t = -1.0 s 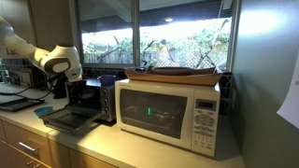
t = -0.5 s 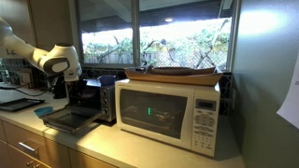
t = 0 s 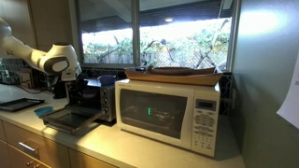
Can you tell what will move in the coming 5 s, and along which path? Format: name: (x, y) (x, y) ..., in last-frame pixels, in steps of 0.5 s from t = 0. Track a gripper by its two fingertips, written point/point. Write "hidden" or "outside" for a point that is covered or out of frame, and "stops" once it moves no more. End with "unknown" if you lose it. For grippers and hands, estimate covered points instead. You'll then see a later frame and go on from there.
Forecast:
gripper: (82, 95)/(83, 95) (82, 96)/(84, 95) (77, 101)/(85, 96) (74, 105)/(86, 97) (74, 105)/(86, 97) (75, 105)/(86, 97) (77, 106)/(87, 97) (78, 106)/(87, 97) (78, 106)/(87, 97) (80, 106)/(86, 96) (80, 103)/(86, 93)

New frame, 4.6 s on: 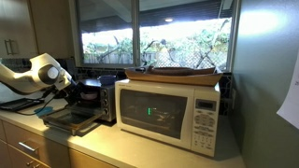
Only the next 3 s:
gripper: (80, 105)/(86, 94) (80, 102)/(86, 92) (81, 99)/(84, 90) (77, 97)/(77, 89) (70, 95)/(69, 88) (67, 86)/(63, 81) (65, 80)/(59, 76)

